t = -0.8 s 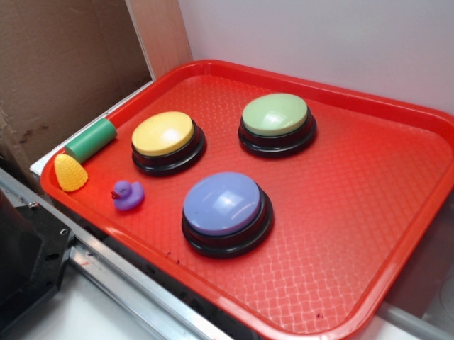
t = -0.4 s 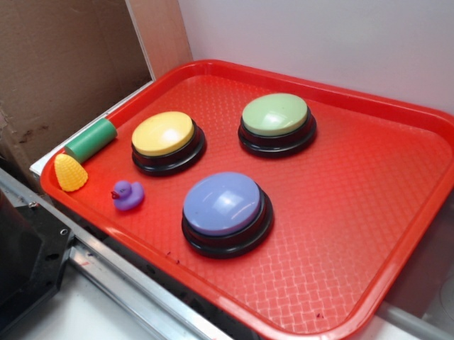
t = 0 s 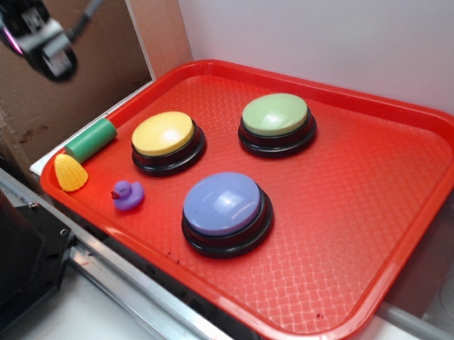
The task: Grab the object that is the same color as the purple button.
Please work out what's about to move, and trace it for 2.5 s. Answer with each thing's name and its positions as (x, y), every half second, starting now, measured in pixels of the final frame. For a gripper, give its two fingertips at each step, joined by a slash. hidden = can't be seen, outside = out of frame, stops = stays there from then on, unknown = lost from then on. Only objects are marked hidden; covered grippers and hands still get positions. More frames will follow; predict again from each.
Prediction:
purple rubber duck: (128, 195) (128, 195) (128, 195) (127, 196) (120, 159) (113, 122)
robot's right gripper: (39, 47)/(68, 65) (73, 122)/(106, 142) (98, 171)/(133, 192) (123, 192)/(156, 213) (118, 187)/(146, 201) (125, 105)/(153, 113)

